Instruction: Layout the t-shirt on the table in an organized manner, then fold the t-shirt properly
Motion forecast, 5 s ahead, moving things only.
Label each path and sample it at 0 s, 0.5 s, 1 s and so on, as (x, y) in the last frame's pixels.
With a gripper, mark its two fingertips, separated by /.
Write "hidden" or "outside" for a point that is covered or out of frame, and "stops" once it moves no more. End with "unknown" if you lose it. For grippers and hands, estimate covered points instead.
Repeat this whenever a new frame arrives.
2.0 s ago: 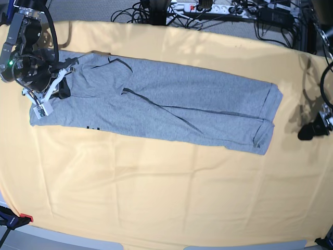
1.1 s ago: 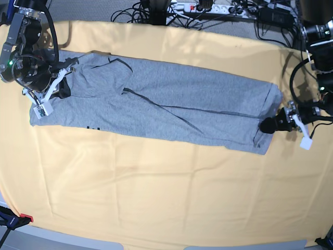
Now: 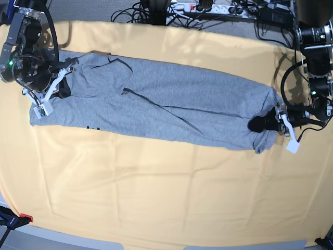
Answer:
grey t-shirt: (153, 101) (156, 98) (154, 98) (142, 99) (125, 96) (120, 94) stops
robot's left gripper: (249, 124)/(248, 124) (259, 121)/(258, 121) (251, 122)/(250, 122) (219, 138)/(218, 137) (170, 123)/(169, 122) (150, 110)/(144, 103) (146, 122)/(141, 113) (145, 121)/(139, 114) (116, 88)/(111, 75) (148, 157)/(146, 153) (176, 133)/(176, 133)

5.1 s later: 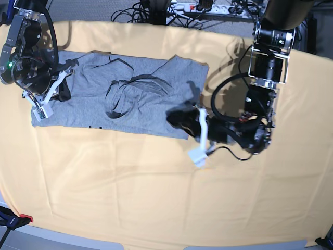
grey t-shirt: (119, 93) (119, 93) (118, 92) (118, 91) (119, 92) (119, 92) (119, 92) (120, 92) (111, 89) (103, 87) (114, 89)
robot's left gripper: (172, 122)/(172, 122) (164, 105)/(164, 105) (153, 86)/(153, 85) (148, 86)/(148, 86) (169, 111)/(169, 111) (176, 97)/(176, 97) (187, 98)/(187, 98) (187, 98)/(187, 98) (186, 102)/(186, 101) (218, 147)/(218, 147) (221, 127)/(221, 127)
robot's right gripper: (72, 101)/(71, 102) (72, 102)/(71, 102) (72, 102)/(71, 102) (71, 109)/(70, 109) (36, 130)/(35, 131) (21, 98)/(5, 94) (44, 87)/(33, 85) (69, 86)/(61, 86) (60, 91)/(58, 91) (26, 102)/(23, 103) (76, 89)/(72, 92)

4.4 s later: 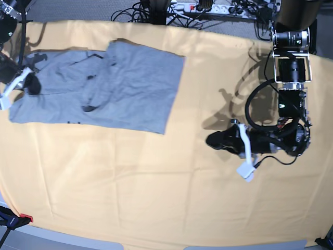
grey t-shirt: (101, 87) (112, 88) (122, 90) (133, 91) stops
robot's left gripper: (211, 144)/(211, 143) (222, 132)/(222, 132) (221, 125)/(221, 125) (221, 126)/(221, 126) (218, 137)/(218, 137) (218, 137)/(217, 137) (218, 137)/(217, 137) (216, 141)/(216, 141) (180, 81)/(180, 81) (182, 63)/(174, 46) (167, 53)/(167, 52)
robot's right gripper: (37, 96)/(34, 96) (58, 89)/(54, 92) (131, 95)/(128, 99) (165, 92)/(149, 125) (121, 110)/(121, 111) (123, 97)/(123, 98) (170, 72)/(170, 73) (117, 119)/(116, 120) (105, 121)/(104, 122) stops

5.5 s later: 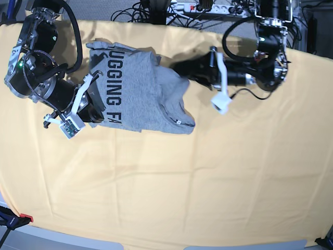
grey t-shirt: (136, 91) (138, 90) (139, 90) (140, 89) (140, 89) (140, 89) (140, 89) (140, 90) (141, 94) (142, 100) (142, 97)
robot's left gripper: (178, 74)/(177, 73) (186, 63)/(186, 62) (203, 67)/(198, 60) (203, 79)/(203, 79) (171, 49)/(171, 48) (171, 48)/(170, 48) (155, 48)/(155, 48) (156, 54)/(156, 53) (161, 76)/(161, 76) (175, 128)/(175, 128) (206, 146)/(206, 145)
robot's right gripper: (105, 120)/(105, 121) (105, 120)/(105, 121) (105, 121)/(105, 121) (101, 130)/(100, 131) (103, 138)/(102, 139) (104, 133)/(103, 133) (101, 131)/(100, 132) (101, 128)/(101, 129) (104, 115)/(104, 116) (116, 86)/(115, 86) (82, 88)/(81, 88)

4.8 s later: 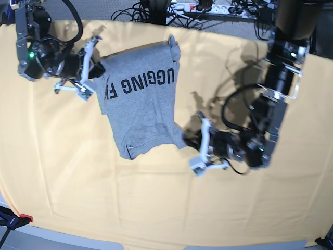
grey t-shirt: (142, 97) (142, 97) (142, 93) stops
robot's left gripper: (188, 143)/(188, 143) (229, 157)/(229, 157) (246, 162)/(246, 161) (241, 159)/(241, 159) (223, 151)/(223, 151) (209, 152)/(209, 152) (210, 151)/(210, 151) (217, 138)/(217, 138) (216, 88)/(216, 88) (236, 20)/(236, 19) outside
robot's right gripper: (106, 73)/(106, 74) (96, 89)/(96, 90) (113, 68)/(112, 68) (112, 61)/(111, 61) (125, 65)/(124, 66) (120, 60)/(120, 60) (115, 57)/(115, 58) (97, 83)/(97, 84) (84, 71)/(83, 72) (58, 20)/(58, 21) outside

